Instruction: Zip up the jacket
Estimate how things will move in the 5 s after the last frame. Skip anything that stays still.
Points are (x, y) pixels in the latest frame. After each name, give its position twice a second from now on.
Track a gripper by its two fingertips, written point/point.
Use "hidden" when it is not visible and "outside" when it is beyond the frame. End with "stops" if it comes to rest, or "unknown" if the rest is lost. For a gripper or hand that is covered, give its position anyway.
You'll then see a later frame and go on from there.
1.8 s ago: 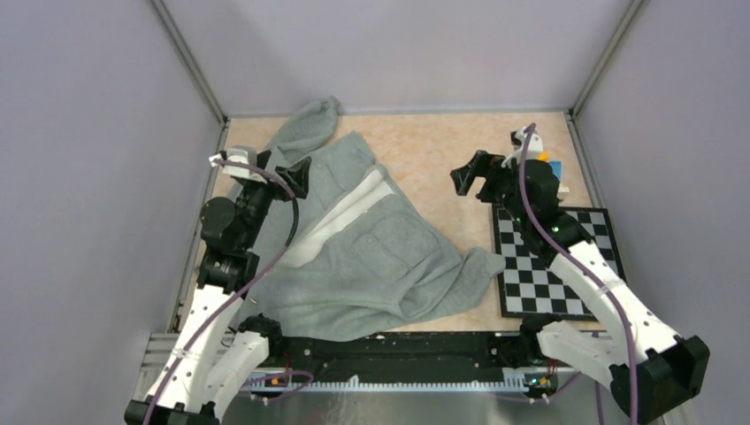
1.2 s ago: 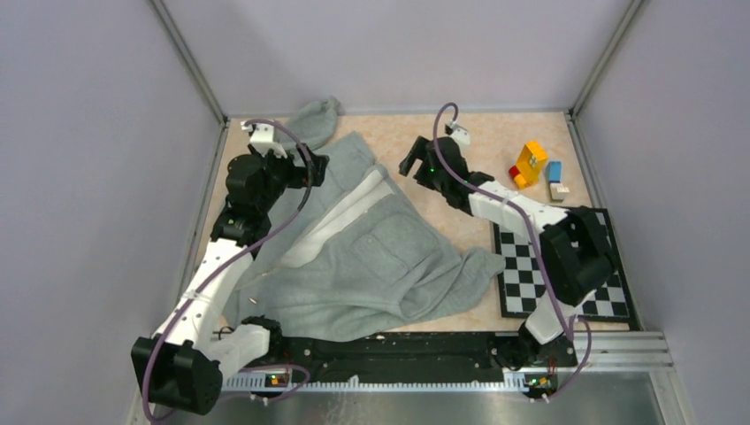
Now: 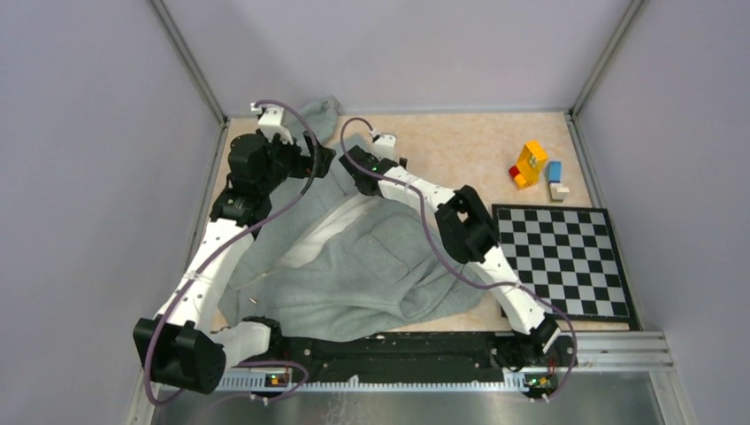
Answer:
robot's left gripper: (302, 148)/(333, 151) (305, 146)/(335, 150) (311, 151)/(340, 155) (314, 153)/(342, 156) (316, 151)/(343, 155) (315, 150)/(343, 154) (316, 150)/(343, 154) (322, 153)/(348, 157) (333, 164)/(350, 156) (348, 187)/(363, 179) (355, 187)/(355, 187)
robot's right gripper: (371, 180)/(398, 184) (380, 189)/(408, 195) (381, 184)/(401, 191) (377, 175)/(396, 181) (373, 159)/(396, 170) (382, 176)/(398, 186) (391, 186)/(392, 186) (365, 171)/(365, 171) (348, 181)/(349, 181) (348, 191)/(348, 190) (364, 192)/(369, 189)

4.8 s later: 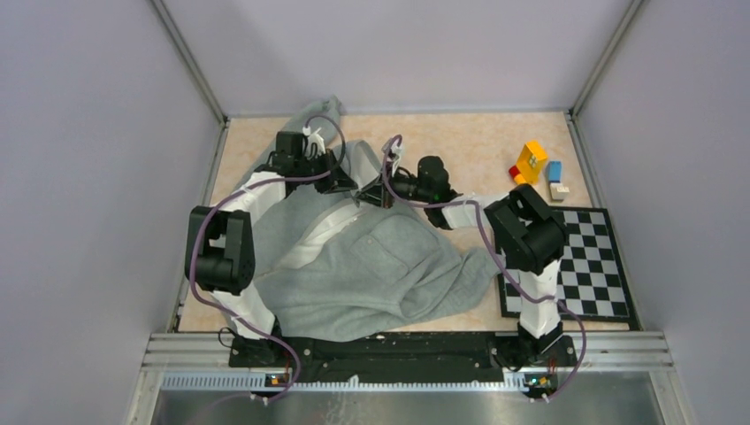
robot's left gripper: (356, 186)/(357, 186) (354, 184)/(354, 184) (353, 182)/(353, 182) (354, 183)/(354, 183) (354, 183)/(354, 183) (355, 183)/(355, 183) (355, 182)/(355, 182) (356, 183)/(356, 183) (340, 182)/(358, 176) (335, 177)/(354, 175) (353, 193)/(364, 193)
robot's right gripper: (355, 195)/(356, 193) (371, 198)/(386, 193) (374, 208)/(386, 203) (372, 208)/(381, 202) (369, 208)/(373, 205) (361, 211)/(367, 207) (355, 209)/(364, 203) (363, 200)/(366, 199) (356, 194)/(357, 194) (353, 202)/(353, 202) (349, 203)/(349, 202)

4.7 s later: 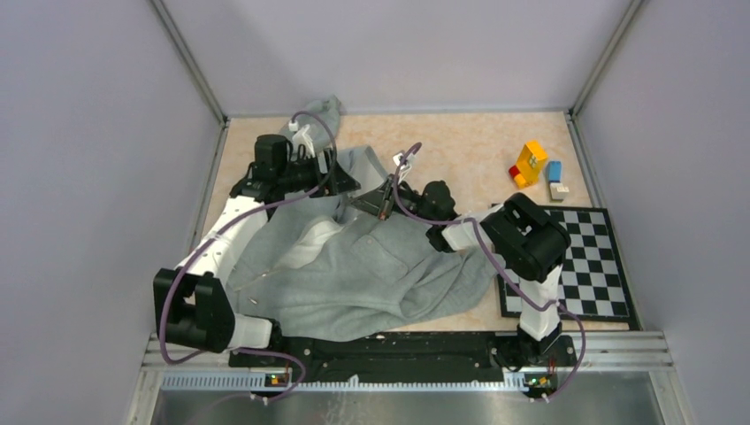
robot's left gripper: (342, 187)/(360, 185) (355, 190)/(358, 190) (351, 189)/(351, 189) (345, 188)/(345, 188) (338, 192)/(352, 186) (343, 187)/(365, 184) (342, 178)/(362, 179) (335, 178)/(350, 173) (341, 192)/(350, 187) (353, 197)/(361, 193) (358, 192)/(360, 191)

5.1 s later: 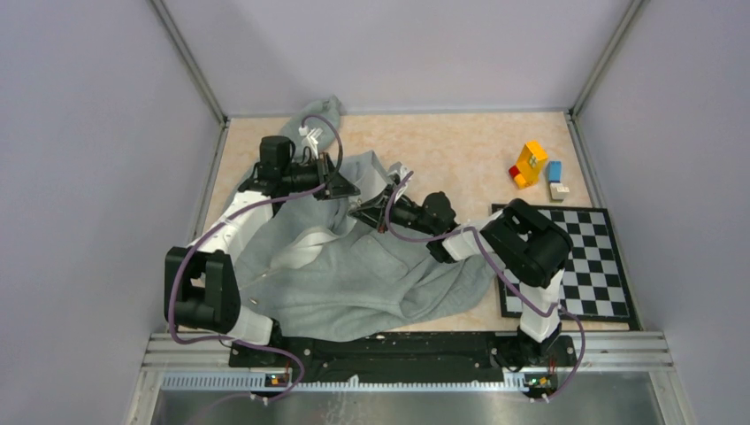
robot's right gripper: (349, 210)/(349, 210) (366, 206)/(374, 201) (394, 189)/(407, 193) (391, 190)/(405, 201) (387, 200)/(404, 200) (385, 188)/(397, 185) (387, 192)/(395, 190) (391, 197)/(393, 196) (393, 200)/(393, 200) (386, 208)/(386, 208) (386, 220)/(386, 220)

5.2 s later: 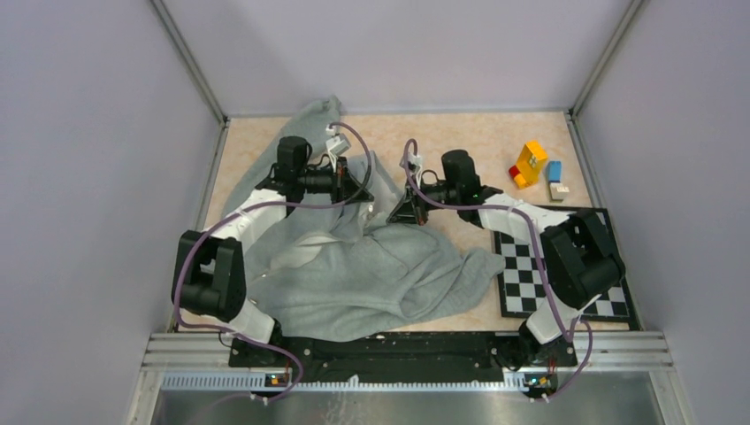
robot's left gripper: (374, 197)/(374, 197) (376, 197)/(376, 197) (378, 205)/(378, 205) (377, 211)/(377, 211) (377, 213)/(377, 213) stops
robot's right gripper: (386, 221)/(386, 221) (387, 220)/(387, 220) (377, 231)/(377, 231) (378, 234)/(378, 233) (377, 232)/(377, 231) (380, 231)/(380, 231) (382, 232)/(382, 232) (381, 235)/(381, 235) stops

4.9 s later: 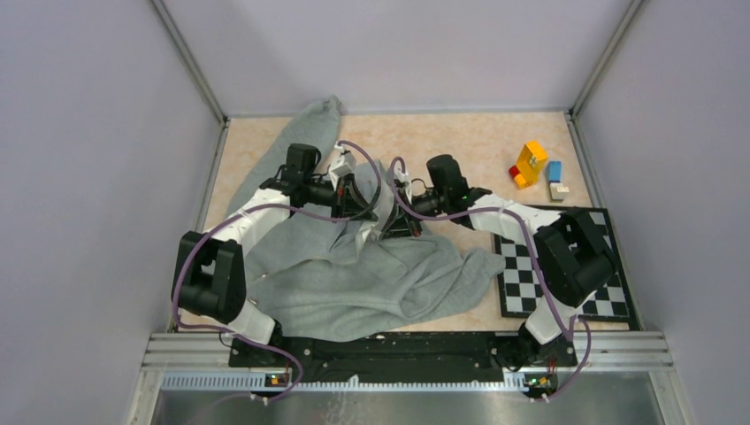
robot's left gripper: (378, 217)/(378, 217) (379, 219)/(379, 219) (379, 219)/(379, 219) (376, 211)/(376, 211) (377, 208)/(377, 208) stops
robot's right gripper: (378, 238)/(378, 237) (379, 236)/(379, 236) (379, 229)/(379, 229) (376, 223)/(376, 223) (375, 219)/(375, 219) (377, 214)/(377, 214) (376, 211)/(376, 210) (375, 213)/(375, 212) (380, 209)/(381, 206) (400, 194)/(405, 193) (397, 197)/(402, 196)

